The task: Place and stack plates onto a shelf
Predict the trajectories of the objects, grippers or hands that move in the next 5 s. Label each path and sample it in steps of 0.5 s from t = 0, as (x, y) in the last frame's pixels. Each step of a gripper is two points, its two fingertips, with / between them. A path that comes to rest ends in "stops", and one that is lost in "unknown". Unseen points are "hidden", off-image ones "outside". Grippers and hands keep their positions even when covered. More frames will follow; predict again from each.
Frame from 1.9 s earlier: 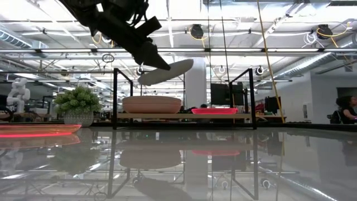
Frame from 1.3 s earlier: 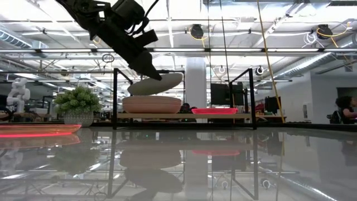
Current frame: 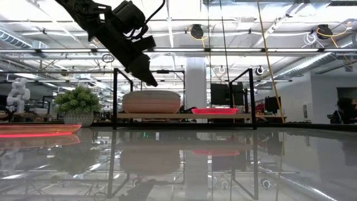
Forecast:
translucent orange plate: (32, 130) (32, 130) (32, 130) (32, 130) (32, 130) (32, 130) (35, 129) (45, 117) (85, 54) (118, 12) (137, 7)
robot's left gripper: (155, 85)/(156, 86) (158, 73)/(159, 73) (130, 64)/(127, 61) (66, 67)/(58, 62) (33, 112)/(16, 113) (15, 132)/(1, 137) (15, 134)/(8, 136) (16, 120)/(15, 121) (36, 46)/(35, 46) outside outside
robot's right gripper: outside outside outside outside outside outside outside outside outside outside/(233, 6) outside/(211, 5)

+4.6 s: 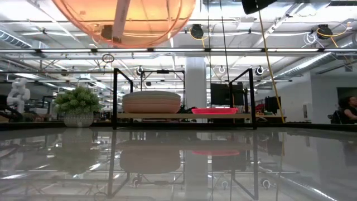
translucent orange plate: (124, 6) (140, 8) (150, 14) (157, 22) (171, 37) (189, 58) (198, 67) (201, 70) (205, 73) (211, 82) (218, 92)
robot's left gripper: outside outside outside outside outside (154, 21)/(150, 2) (128, 64)/(127, 52) (109, 61)/(102, 42) stops
robot's right gripper: outside (223, 1)/(206, 11) (224, 22)/(216, 25) (222, 21)/(222, 21) (218, 17)/(218, 17) (215, 40)/(215, 40) (211, 35)/(211, 35) (195, 49)/(195, 49) (197, 59)/(197, 59) (210, 80)/(210, 80) (210, 83)/(210, 83)

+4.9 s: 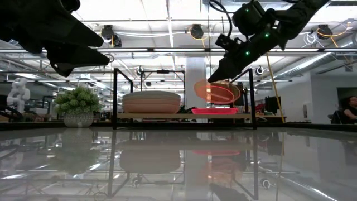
translucent orange plate: (218, 92) (218, 94) (218, 95) (217, 106) (216, 111) stops
robot's left gripper: (109, 61)/(102, 43) (109, 61)/(102, 43) (109, 61)/(102, 43) (109, 61)/(102, 43) (112, 52)/(104, 33) (115, 30)/(114, 28) (111, 15)/(111, 14) (92, 40)/(92, 40) (87, 44)/(87, 44) (90, 53)/(90, 53) (90, 45)/(90, 45)
robot's right gripper: (209, 82)/(209, 82) (211, 86)/(211, 86) (211, 86)/(211, 86) (211, 87)/(212, 86) (210, 51)/(211, 52) (225, 25)/(225, 25) (252, 21)/(252, 21) (278, 47)/(278, 47) (282, 61)/(282, 61) (287, 60)/(287, 60) (292, 56)/(292, 56)

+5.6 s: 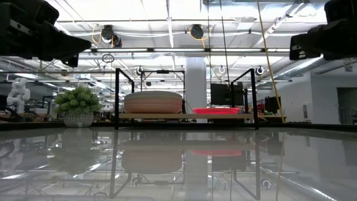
robot's left gripper: (90, 45)/(90, 45) (84, 44)/(84, 44) (81, 42)/(81, 42) (77, 45)/(77, 45) (78, 44)/(78, 44) (80, 47)/(80, 47) (79, 46)/(79, 46) (79, 45)/(79, 45) (80, 42)/(80, 41) stops
robot's right gripper: (297, 53)/(297, 53) (293, 56)/(293, 56) (295, 52)/(295, 52) (294, 54)/(294, 54) (294, 55)/(294, 55) (286, 59)/(286, 59) stops

